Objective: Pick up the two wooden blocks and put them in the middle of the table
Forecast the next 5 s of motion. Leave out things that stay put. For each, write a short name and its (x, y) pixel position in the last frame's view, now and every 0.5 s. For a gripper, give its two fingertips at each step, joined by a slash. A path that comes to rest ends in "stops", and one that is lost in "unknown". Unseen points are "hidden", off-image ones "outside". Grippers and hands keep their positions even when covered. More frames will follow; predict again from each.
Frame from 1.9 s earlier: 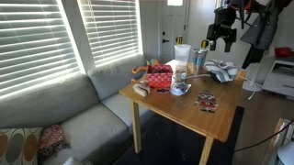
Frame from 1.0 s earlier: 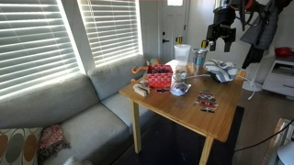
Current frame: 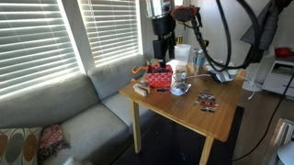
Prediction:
gripper: (173, 58)/(165, 67) (153, 68)/(144, 76) (154, 73)/(144, 81) (153, 83)/(140, 91) (154, 84)/(142, 93) (151, 82)/(140, 91) (150, 82)/(140, 91) (148, 82)/(138, 91) (147, 83)/(137, 92) (147, 86)/(137, 95) (144, 89)/(138, 94)

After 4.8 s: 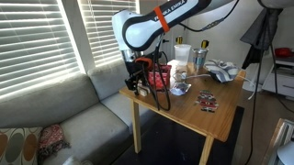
light wooden block: (140, 91) (140, 90) (156, 87) (173, 84) (196, 81) (211, 78) (212, 76) (207, 75) (200, 75) (195, 78) (191, 80)
light wooden block: (143, 88) (143, 88) (159, 86) (176, 83) (199, 79) (214, 76) (214, 74) (210, 73) (203, 73) (198, 77) (194, 79)
gripper: (145, 87)/(137, 94) (142, 90)/(139, 93) (145, 87)/(141, 91) (168, 83)/(164, 87) (198, 79)/(194, 81) (217, 77)/(214, 80) (217, 77)/(213, 80) (207, 72)/(203, 73) (202, 75)/(197, 76) (196, 77)/(192, 79) (193, 79)/(189, 81)

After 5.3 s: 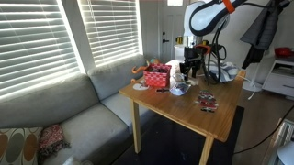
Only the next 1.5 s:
gripper: (193, 78)/(186, 80) (196, 71)/(185, 75) (203, 67)/(192, 72) (206, 67)/(196, 73)

